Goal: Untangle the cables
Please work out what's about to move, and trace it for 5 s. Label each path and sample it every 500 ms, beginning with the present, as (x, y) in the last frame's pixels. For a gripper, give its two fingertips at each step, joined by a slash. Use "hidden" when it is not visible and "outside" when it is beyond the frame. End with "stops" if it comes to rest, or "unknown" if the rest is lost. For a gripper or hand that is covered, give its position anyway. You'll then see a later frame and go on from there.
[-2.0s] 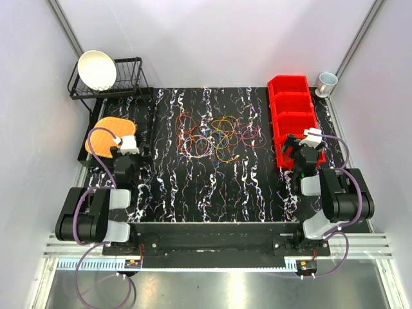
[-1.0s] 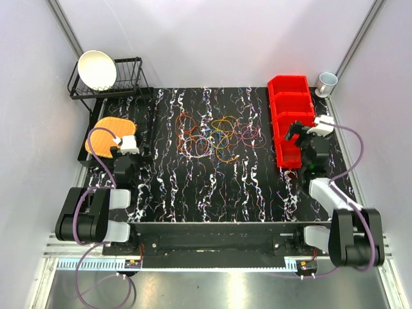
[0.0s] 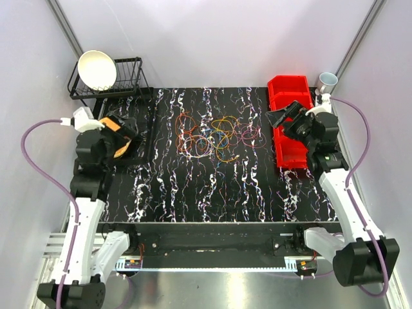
orange cable: (189, 135) (189, 135) (189, 135) (189, 135) (190, 135) (188, 121) (188, 109) (207, 139) (219, 143) (226, 150) (229, 155)
robot's left gripper: (115, 133)/(133, 120) (152, 158)/(172, 151) (167, 152)/(186, 149) (173, 144)/(187, 143) (177, 143)/(184, 143) (180, 118)/(180, 118) (163, 60)/(163, 60) (204, 115)/(204, 115) (219, 121)/(219, 121) (231, 129)/(231, 129) (222, 131)/(236, 137)
robot's right gripper: (268, 113)/(282, 122) (249, 136)/(264, 144) (250, 140)/(266, 150) (250, 143)/(266, 152) (250, 145)/(265, 153) (249, 145)/(265, 153) (246, 136)/(262, 143) (243, 135)/(255, 139) (240, 132)/(248, 133) (239, 134)/(244, 133) (242, 132)/(242, 132)

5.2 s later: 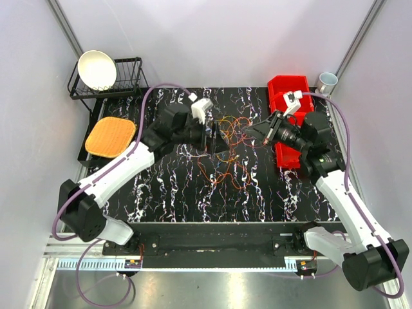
orange cable: (230, 156) (237, 141) (263, 116) (293, 108) (308, 120) (308, 126) (312, 122) (312, 117) (310, 122) (319, 126) (315, 130)
robot's left gripper: (214, 142)/(229, 148) (209, 149)/(225, 157) (168, 165)/(190, 169) (156, 163)/(179, 167) (152, 169)/(176, 172) stops
robot's right gripper: (245, 129)/(245, 129) (252, 108)/(252, 108) (271, 69)/(271, 69) (311, 57)/(311, 57) (326, 68)/(326, 68) (332, 71)/(332, 71) (335, 60)/(335, 60) (338, 62)/(338, 62) (337, 74)/(337, 74) (350, 68)/(350, 68) (341, 74)/(341, 74)

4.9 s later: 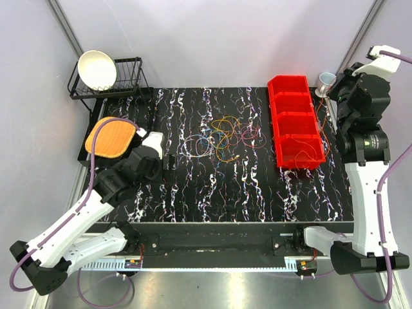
orange cable: (315, 131) (312, 127) (315, 118) (314, 118) (315, 126) (311, 132) (306, 136) (301, 143) (298, 145) (296, 150) (296, 152)
robot's right gripper: (342, 74)/(342, 74) (339, 67)/(339, 67) (343, 57)/(343, 57) (339, 64)/(339, 64) (346, 71)/(346, 71) (342, 80)/(342, 80) (332, 85)/(332, 85) (318, 106)/(318, 106) (303, 119)/(303, 119) (310, 136)/(310, 136) (313, 149)/(313, 149)

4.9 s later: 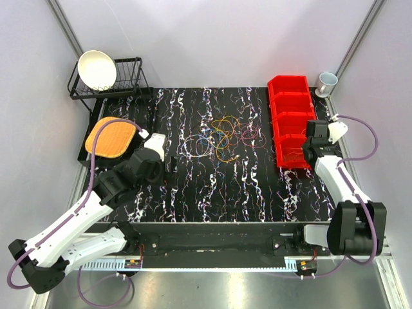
dark brown cable: (205, 127) (205, 127) (205, 127) (205, 127) (205, 127) (205, 127) (205, 127) (204, 120) (206, 109) (214, 144) (219, 150)
robot's left gripper: (154, 169)/(177, 174) (155, 170)/(178, 175) (155, 170)/(179, 175) (155, 170)/(178, 175) (174, 162)/(195, 165) (190, 140)/(206, 139) (189, 140)/(197, 138) (202, 109)/(202, 109) (202, 113)/(202, 113) (213, 148)/(213, 148) (223, 150)/(223, 150)
robot's right gripper: (313, 148)/(313, 148) (314, 156)/(314, 156) (310, 140)/(323, 153) (296, 131)/(306, 140) (258, 127)/(271, 132) (259, 141)/(272, 146) (256, 143)/(269, 148) (256, 144)/(270, 149) (259, 138)/(272, 142) (244, 139)/(249, 139) (239, 143)/(243, 141)

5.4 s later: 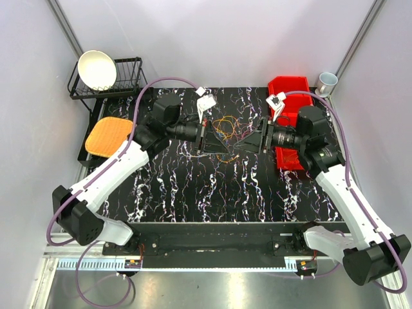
dark brown cable: (224, 154) (226, 154) (230, 152) (238, 144) (256, 119) (277, 88) (299, 65) (312, 59) (302, 65) (329, 64) (333, 56)
robot's left gripper: (229, 151)/(229, 151) (232, 152)/(232, 152) (233, 149)/(233, 149) (244, 147)/(252, 151) (184, 146)/(205, 152) (146, 168)/(170, 172) (141, 169)/(165, 173) stops
robot's right gripper: (235, 146)/(239, 143) (236, 145)/(241, 143) (240, 144)/(240, 144) (245, 139)/(245, 139) (274, 93)/(274, 93) (294, 69)/(294, 69) (320, 38)/(320, 38) (333, 20)/(333, 20) (333, 8)/(333, 8) (360, 4)/(360, 4) outside

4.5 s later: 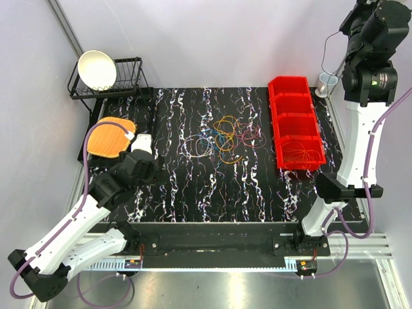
dark brown cable: (332, 64) (333, 55) (340, 44) (337, 43) (324, 47) (319, 65) (327, 70) (320, 84) (307, 94) (300, 99) (292, 104)
robot's right gripper: (361, 2)/(361, 2) outside outside outside outside (344, 19)/(344, 19) (368, 17)/(368, 17) (350, 45)/(350, 45) (332, 67)/(332, 67) (318, 84)/(318, 84) (295, 97)/(295, 97)

